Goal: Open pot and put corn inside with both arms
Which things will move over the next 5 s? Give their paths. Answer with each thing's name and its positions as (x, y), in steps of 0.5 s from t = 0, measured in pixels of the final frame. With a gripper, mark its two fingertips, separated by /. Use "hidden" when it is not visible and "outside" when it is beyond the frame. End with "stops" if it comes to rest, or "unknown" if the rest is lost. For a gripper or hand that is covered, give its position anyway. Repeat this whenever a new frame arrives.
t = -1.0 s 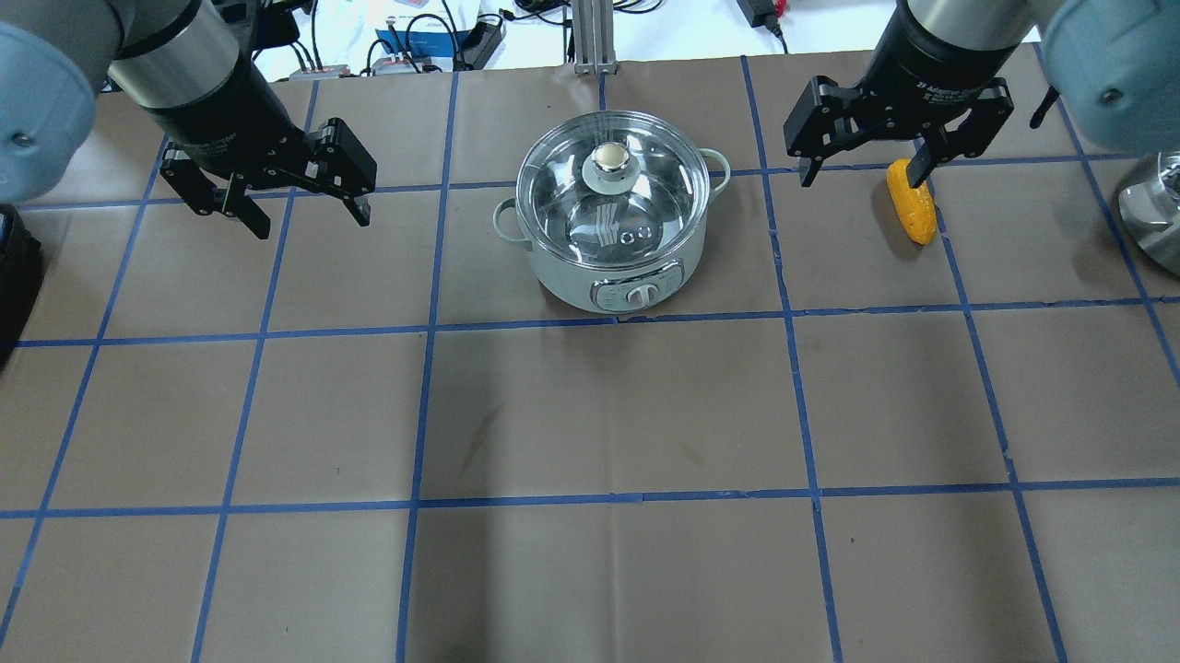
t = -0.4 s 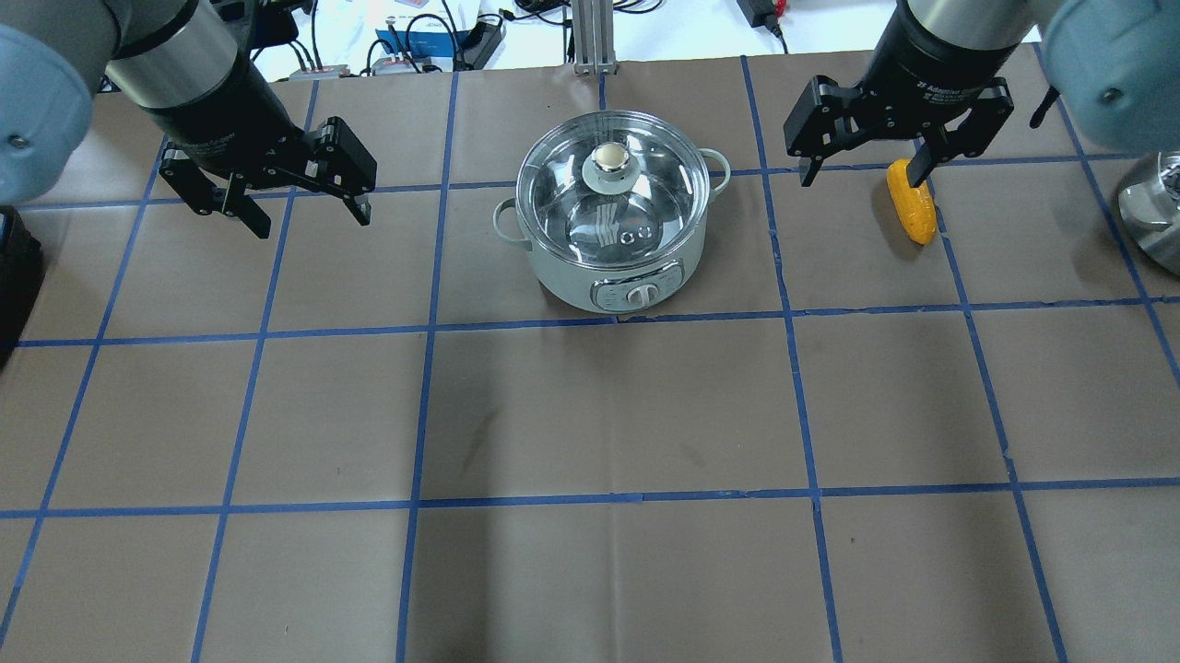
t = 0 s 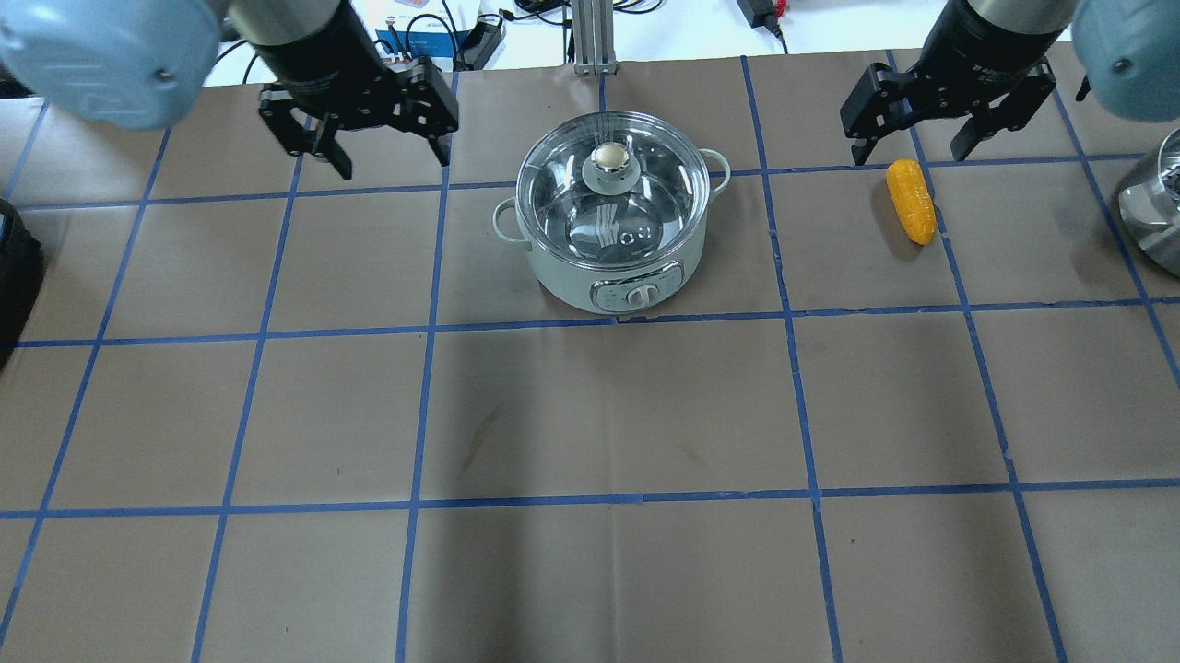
glass pot lid: (612, 186) (612, 186) (614, 187) (617, 188) (606, 192) (503, 211) (400, 229) (345, 241) (349, 244) stops
yellow corn cob: (911, 201) (911, 201) (918, 200) (926, 198) (918, 197) (799, 200) (680, 203) (613, 205) stops
robot's left gripper: (351, 175)/(440, 161) (525, 145)/(599, 131) (569, 161)/(637, 145) (585, 173)/(645, 159) (578, 147)/(617, 139) (393, 130)/(433, 125) (314, 200)/(348, 197) (318, 230)/(349, 228) (310, 198)/(373, 195) (333, 190)/(417, 187) (317, 206)/(411, 207)
robot's right gripper: (860, 156)/(951, 154) (905, 171)/(972, 166) (886, 198)/(937, 196) (896, 203)/(920, 201) (925, 177)/(953, 176) (802, 149)/(831, 147) (638, 167)/(665, 169) (598, 203)/(624, 205) (593, 174)/(660, 178) (709, 160)/(794, 161) (764, 203)/(860, 201)

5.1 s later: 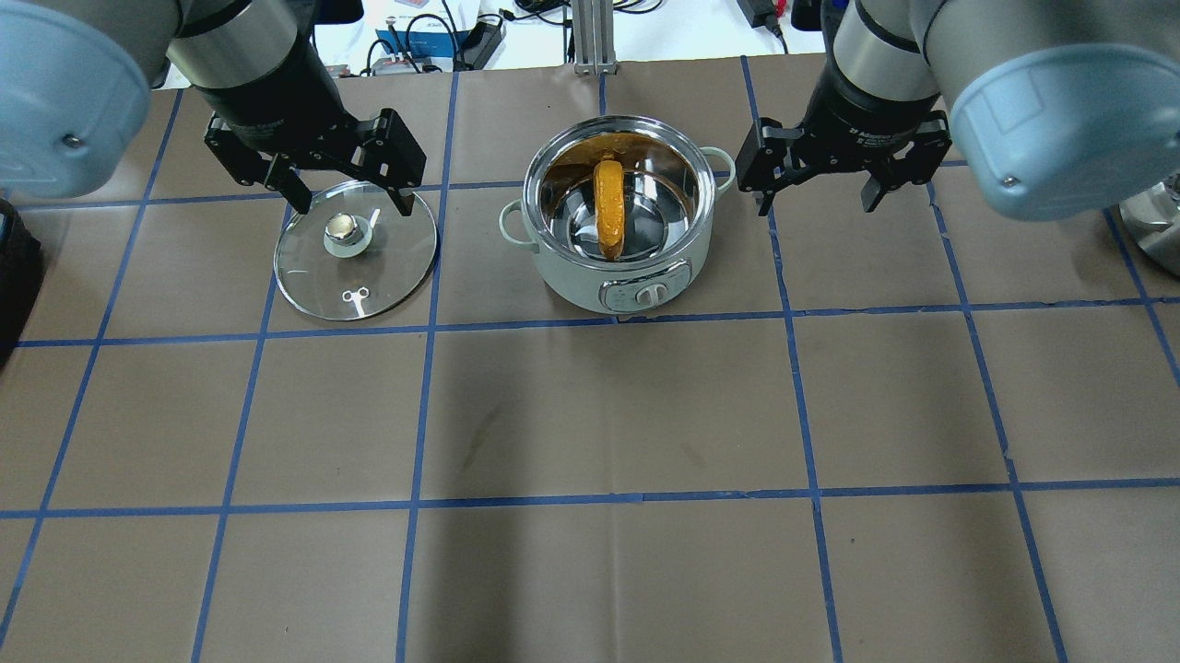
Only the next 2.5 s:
robot's left gripper: (314, 209)/(407, 210) (291, 229)/(386, 228) stops

